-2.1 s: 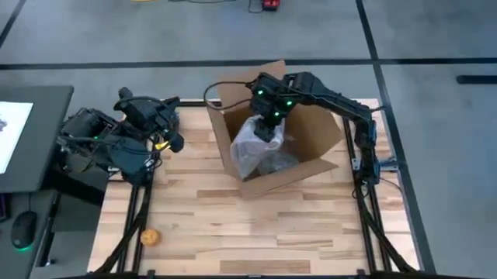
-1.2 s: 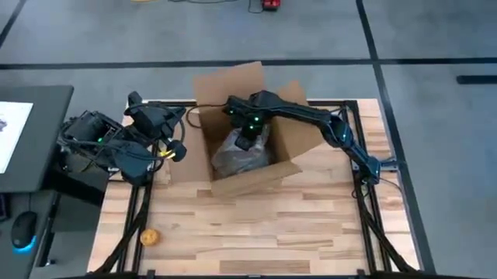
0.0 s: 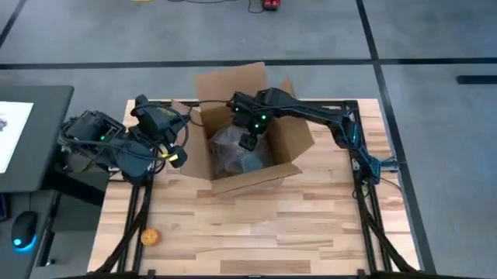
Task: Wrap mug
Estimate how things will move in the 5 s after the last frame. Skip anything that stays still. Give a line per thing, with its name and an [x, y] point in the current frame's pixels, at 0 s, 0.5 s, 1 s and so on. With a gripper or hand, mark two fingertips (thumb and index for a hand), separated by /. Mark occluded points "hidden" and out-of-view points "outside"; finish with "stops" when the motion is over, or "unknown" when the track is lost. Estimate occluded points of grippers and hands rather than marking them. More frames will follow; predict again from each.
left gripper: [191, 118]/[189, 115] [189, 123]/[188, 121] [196, 129]/[195, 127] [203, 136]/[202, 133] [210, 139]/[210, 137] [218, 139]/[217, 137] [225, 139]/[224, 137] [225, 139]/[224, 137] [230, 138]/[229, 135] [240, 134]/[239, 132] [247, 136]/[247, 134]
right gripper: [237, 130]/[240, 122] [245, 134]/[248, 126] [253, 131]/[256, 124] [261, 128]/[263, 121] [269, 128]/[271, 121] [278, 132]/[277, 125] [287, 136]/[284, 129] [287, 151]/[287, 143] [285, 156]/[286, 147] [280, 146]/[281, 138] [279, 147]/[280, 140]

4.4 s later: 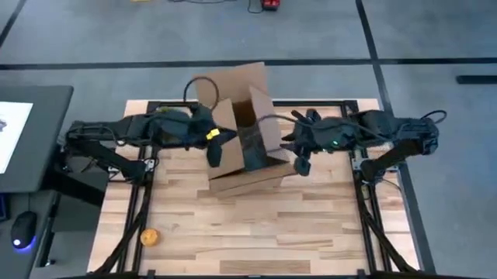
cardboard box: [243, 143] [243, 143] [242, 143] [242, 142] [240, 142] [232, 139] [225, 138] [223, 139] [221, 140] [209, 145] [202, 148]
left gripper: [238, 134]/[238, 132] [246, 136]/[245, 133] [253, 137]/[253, 135] [257, 138]/[256, 135] [254, 137]/[253, 135] [244, 120]/[244, 118] [225, 100]/[224, 98] [235, 111]/[234, 109] [246, 125]/[245, 123] [236, 113]/[235, 110] [224, 117]/[223, 115]
right gripper: [280, 146]/[281, 138] [279, 147]/[280, 140] [279, 148]/[279, 142] [275, 151]/[275, 145] [266, 158]/[267, 150] [264, 150]/[265, 142] [262, 141]/[264, 135] [260, 140]/[262, 134] [258, 132]/[260, 126] [253, 133]/[255, 126] [255, 126]/[257, 120]

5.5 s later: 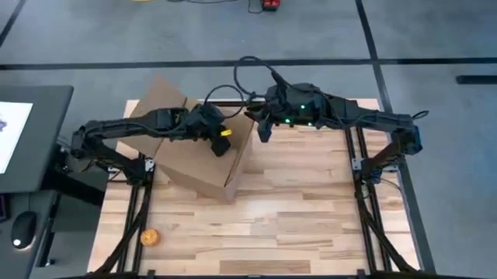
cardboard box: [202, 148] [205, 148] [213, 148] [234, 151] [255, 157] [271, 155] [280, 154] [283, 155] [284, 157] [280, 157] [268, 155]
left gripper: [228, 130]/[227, 128] [199, 102]/[198, 100] [174, 92]/[173, 89] [175, 108]/[175, 105] [192, 115]/[191, 113] [195, 118]/[194, 115] [201, 119]/[201, 117] [235, 119]/[235, 117] [262, 138]/[261, 136] [256, 139]/[256, 137] [249, 139]/[248, 137]
right gripper: [244, 114]/[246, 109] [232, 115]/[235, 110] [226, 120]/[229, 115] [231, 129]/[234, 123] [236, 131]/[238, 126] [233, 118]/[235, 112] [296, 101]/[299, 95] [328, 124]/[331, 118] [297, 141]/[300, 136] [288, 143]/[290, 137] [270, 140]/[272, 135]

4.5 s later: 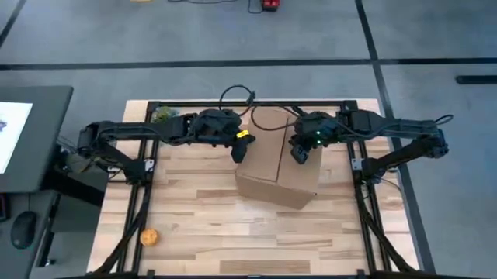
cardboard box: [280, 157] [268, 155] [257, 153] [248, 152] [246, 151] [246, 151] [245, 151] stops
left gripper: [256, 139]/[256, 137] [249, 139]/[248, 137] [241, 139]/[241, 137] [232, 135]/[231, 133] [221, 121]/[220, 119] [221, 120]/[220, 117] [235, 146]/[235, 143] [235, 146]/[235, 143] [235, 146]/[235, 143] [233, 148]/[232, 146] [233, 149]/[232, 147]
right gripper: [288, 143]/[290, 137] [270, 140]/[272, 135] [252, 138]/[254, 132] [240, 136]/[242, 130] [238, 136]/[239, 130] [238, 136]/[239, 130] [235, 135]/[237, 129] stops

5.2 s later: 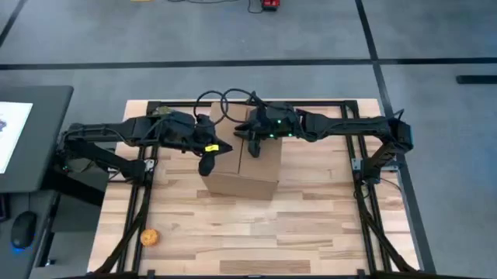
cardboard box: [241, 151] [247, 141] [248, 136] stops
left gripper: [233, 150]/[232, 147] [231, 146]/[230, 143] [225, 137]/[224, 134] [208, 129]/[208, 127] [189, 135]/[189, 133] [187, 144]/[186, 142] [193, 151]/[193, 149] [198, 155]/[197, 152] stops
right gripper: [233, 134]/[235, 128] [238, 121]/[240, 115] [249, 113]/[251, 107] [273, 121]/[274, 115] [306, 138]/[306, 132] [311, 148]/[311, 144] stops

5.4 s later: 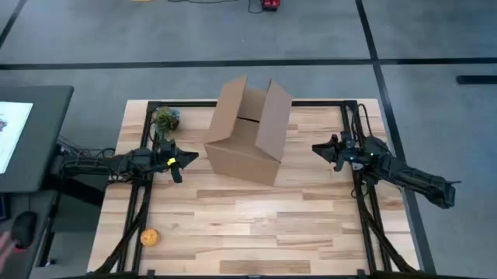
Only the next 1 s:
human hand: [0, 243]/[7, 232] [0, 227]/[10, 219] [1, 228]/[14, 217]

